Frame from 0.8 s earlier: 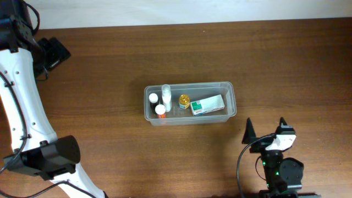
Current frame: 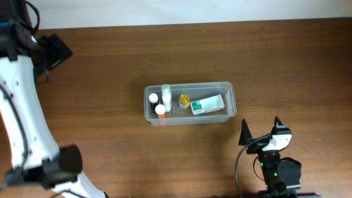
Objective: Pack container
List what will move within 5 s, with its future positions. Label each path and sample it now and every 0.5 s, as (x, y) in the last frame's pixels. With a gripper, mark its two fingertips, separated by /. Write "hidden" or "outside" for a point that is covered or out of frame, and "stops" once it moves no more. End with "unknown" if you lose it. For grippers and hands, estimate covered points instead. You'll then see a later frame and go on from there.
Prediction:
robot's left gripper: (37, 77)/(65, 55) (45, 89)/(85, 70) outside/(30, 170) outside outside outside outside (2, 168)/(45, 162) (71, 119)/(103, 118) (82, 119)/(115, 120) (89, 124)/(120, 123)

